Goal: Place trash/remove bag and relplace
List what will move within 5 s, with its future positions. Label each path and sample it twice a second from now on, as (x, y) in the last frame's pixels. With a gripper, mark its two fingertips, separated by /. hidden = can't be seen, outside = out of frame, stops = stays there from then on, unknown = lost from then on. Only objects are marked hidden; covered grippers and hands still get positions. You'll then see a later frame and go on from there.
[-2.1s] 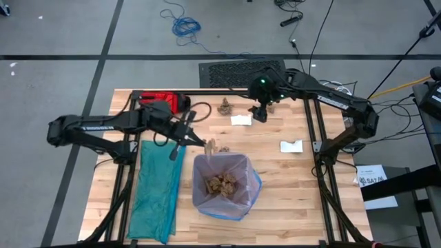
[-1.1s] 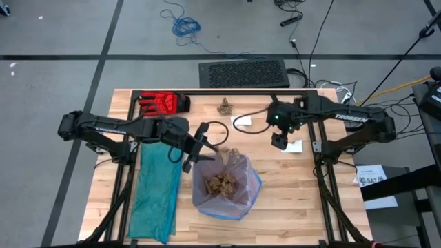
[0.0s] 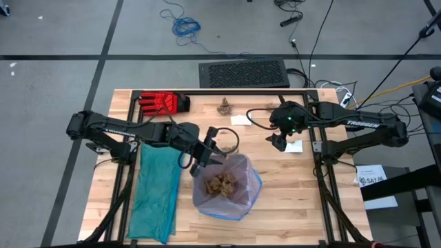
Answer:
crumpled brown paper: (227, 156) (227, 154) (223, 154) (222, 163) (231, 186) (225, 184) stops
white paper scrap: (291, 146) (291, 146) (291, 146) (291, 146) (291, 146) (291, 146) (290, 144) (289, 142) (287, 136) (277, 122) (260, 118)
robot's left gripper: (226, 155)/(223, 162) (226, 155)/(226, 155) (228, 148)/(228, 148) (215, 173)/(215, 173) (227, 175)/(226, 179) (220, 157)/(218, 165) (215, 151)/(214, 160) (213, 150)/(212, 159) (210, 142)/(210, 150) (205, 127)/(206, 135) (201, 123)/(202, 132)
robot's right gripper: (266, 139)/(271, 127) (266, 139)/(270, 127) (266, 139)/(270, 127) (269, 144)/(273, 132) (281, 153)/(285, 141) (292, 159)/(296, 146) (294, 157)/(298, 145) (299, 153)/(301, 143) (299, 146)/(299, 146) (289, 129)/(289, 129) (268, 126)/(268, 126)

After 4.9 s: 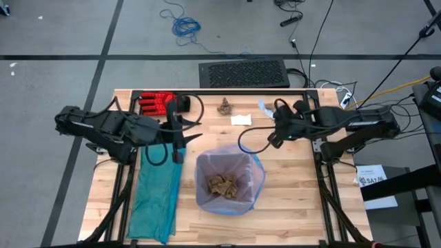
small crumpled brown paper: (270, 107) (270, 107) (270, 107) (270, 107) (270, 107) (270, 107) (272, 109) (273, 113) (267, 120) (249, 150) (234, 174)
white paper scrap: (266, 110) (236, 149) (221, 181) (219, 187) stops
robot's left gripper: (201, 123)/(202, 132) (200, 124)/(201, 133) (193, 123)/(195, 129) (195, 121)/(195, 121) (193, 117)/(193, 117) stops
robot's right gripper: (274, 122)/(274, 122) (246, 160)/(246, 160) (237, 184)/(236, 178) (260, 120)/(264, 112) (270, 101)/(275, 96) (266, 105)/(274, 99) (270, 106)/(271, 105) (274, 107)/(274, 107) (260, 112)/(260, 112) (242, 145)/(242, 145) (227, 164)/(225, 158)

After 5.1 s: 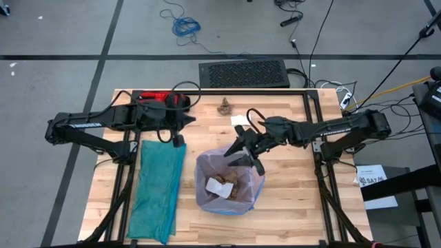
trash bin with purple bag: (229, 180) (235, 184) (243, 188) (249, 192) (249, 192) (250, 190) (250, 187) (249, 187) (248, 187) (253, 182) (264, 170)
crumpled brown paper: (223, 185) (229, 188) (236, 191) (242, 194) (242, 194) (243, 192) (243, 189) (243, 187) (243, 187) (243, 187) hidden
small crumpled brown paper: (232, 178) (238, 182) (246, 186) (253, 189) (253, 189) (253, 188) (254, 186) hidden hidden hidden hidden
white paper scrap: (219, 187) (225, 190) (232, 192) (238, 194) (238, 194) (239, 192) (239, 188) (238, 186) (237, 186) (241, 182) (252, 172)
robot's left gripper: (195, 120)/(195, 120) (189, 157)/(189, 157) (223, 164)/(223, 164) (214, 133)/(214, 133) (202, 103)/(202, 103) (198, 97)/(198, 97) stops
robot's right gripper: (227, 164)/(224, 156) (236, 152)/(235, 151) (240, 148)/(240, 148) (244, 145)/(244, 145) (245, 152)/(245, 152) (243, 179)/(243, 179) (254, 167)/(254, 167) (247, 179)/(247, 179) (246, 186)/(246, 186) (242, 185)/(242, 185) (259, 168)/(259, 168)

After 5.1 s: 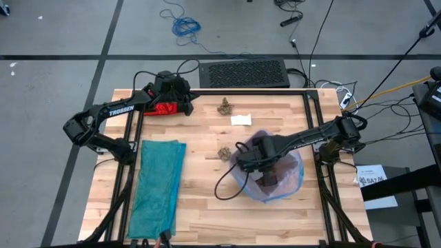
crumpled brown paper: (225, 107) (225, 107) (225, 107) (225, 107) (225, 107) (226, 106) (222, 102) (227, 102) (241, 120) (255, 142) (266, 160)
robot's left gripper: (199, 95)/(199, 95) (201, 92)/(201, 92) (213, 99)/(213, 99) (217, 105)/(218, 112) (220, 106)/(221, 112) (220, 108)/(221, 110) (217, 105)/(217, 105) (219, 103)/(219, 103) (231, 145)/(231, 145) (247, 142)/(247, 143) (230, 127)/(228, 136)
robot's right gripper: (263, 165)/(263, 165) (262, 162)/(262, 162) (253, 154)/(253, 151) (251, 157)/(252, 147) (250, 158)/(251, 147) (250, 158)/(250, 147) (251, 158)/(251, 147) (260, 145)/(262, 134) (270, 122)/(275, 112) (270, 117)/(274, 107) (270, 117)/(275, 107)

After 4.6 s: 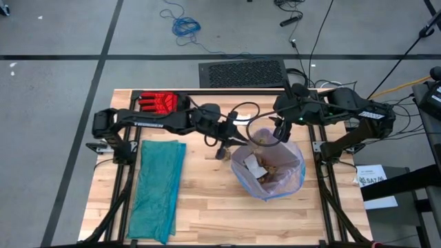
crumpled brown paper: (224, 153) (224, 153) (224, 153) (224, 153) (223, 150) (223, 147) (235, 150) (246, 154) (251, 162) stops
crumpled brown paper: (258, 146) (267, 163) stops
robot's left gripper: (247, 140)/(246, 143) (220, 126)/(219, 134) (212, 140)/(211, 145) (220, 146)/(219, 151) (224, 147)/(223, 154) (221, 146)/(221, 146) (219, 133)/(219, 133) (245, 148)/(243, 153) (229, 126)/(227, 137) (200, 113)/(200, 113) (193, 113)/(193, 113)
robot's right gripper: (270, 117)/(274, 107) (271, 117)/(275, 107) (271, 118)/(275, 108) (271, 118)/(275, 108) (268, 121)/(271, 111) (267, 121)/(271, 111) (272, 121)/(276, 111) (272, 122)/(276, 111) (272, 120)/(277, 110) (284, 96)/(288, 91) (274, 129)/(274, 129)

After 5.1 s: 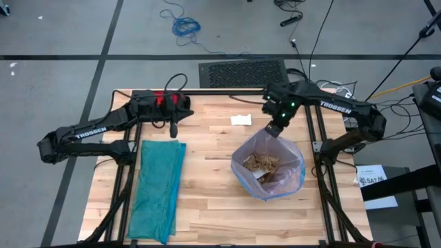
trash bin with purple bag: (268, 165) (260, 171) stops
crumpled brown paper: (260, 169) (254, 175) stops
crumpled brown paper: (252, 163) (243, 172) stops
crumpled brown paper: (267, 163) (258, 168) stops
small crumpled brown paper: (271, 169) (263, 173) stops
white paper scrap: (254, 167) (247, 176) stops
white paper scrap: (241, 120) (241, 120) (241, 120) (241, 120) (240, 120) (237, 118) (236, 116) (244, 134) (251, 151) (248, 161) (241, 169)
robot's left gripper: (193, 112)/(193, 112) (192, 113)/(192, 113) (189, 111)/(189, 111) (189, 112)/(189, 112) (189, 113)/(189, 113) (189, 112)/(189, 112) (189, 110)/(189, 110) (189, 109)/(189, 109) (192, 113)/(192, 113) (196, 124)/(196, 124) (204, 142)/(204, 142)
robot's right gripper: (271, 134)/(271, 134) (257, 120)/(257, 120) (248, 115)/(252, 114) (246, 118)/(251, 117) (246, 124)/(252, 124) (242, 125)/(243, 124) (242, 108)/(242, 108) (256, 101)/(256, 101) (261, 150)/(261, 150) (260, 159)/(259, 154) (276, 166)/(275, 165)

